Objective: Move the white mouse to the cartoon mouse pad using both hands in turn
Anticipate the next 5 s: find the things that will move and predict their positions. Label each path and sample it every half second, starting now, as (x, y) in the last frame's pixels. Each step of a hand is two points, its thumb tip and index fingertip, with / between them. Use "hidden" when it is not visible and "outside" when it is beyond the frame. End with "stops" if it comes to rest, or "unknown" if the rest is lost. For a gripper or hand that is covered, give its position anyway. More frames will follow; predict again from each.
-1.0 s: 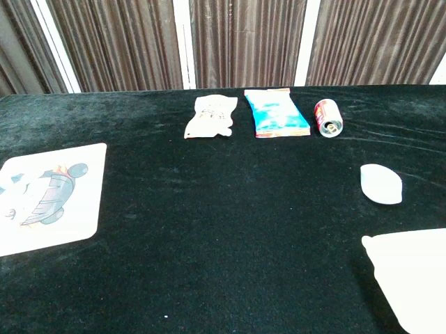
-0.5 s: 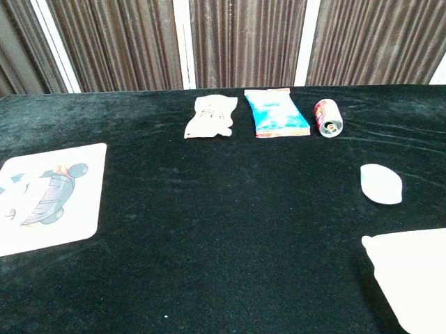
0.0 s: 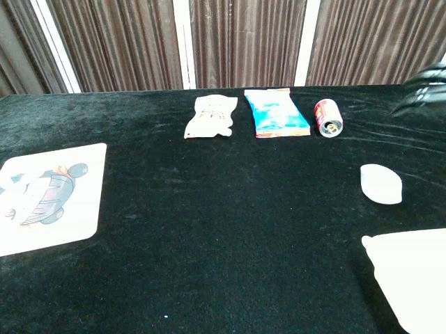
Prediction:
white computer mouse: (381, 184) (381, 184) (381, 184) (390, 185) (331, 170) (252, 200) (224, 222) stops
right robot hand: (445, 153)/(391, 115) (427, 193)/(351, 170) (415, 198)/(346, 180) (410, 193)/(371, 178) (354, 175)/(313, 165) (275, 202)/(231, 202) (254, 216)/(196, 215) (317, 175)/(227, 151) (440, 136)/(375, 49) outside outside
left robot hand: outside outside outside outside outside outside outside outside (23, 149)/(63, 89) (137, 198)/(221, 158) (178, 217)/(266, 191)

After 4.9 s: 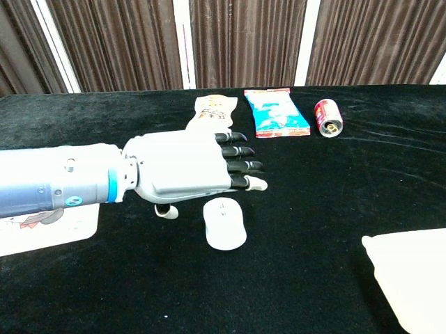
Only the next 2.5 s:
white computer mouse: (224, 223) (224, 223) (225, 222) (164, 189) (36, 173) (27, 205)
left robot hand: (175, 214)/(266, 186) (191, 229)/(266, 212) (203, 232)/(254, 227) (142, 200)/(192, 200) (15, 184)/(59, 180) (6, 216)/(50, 216)

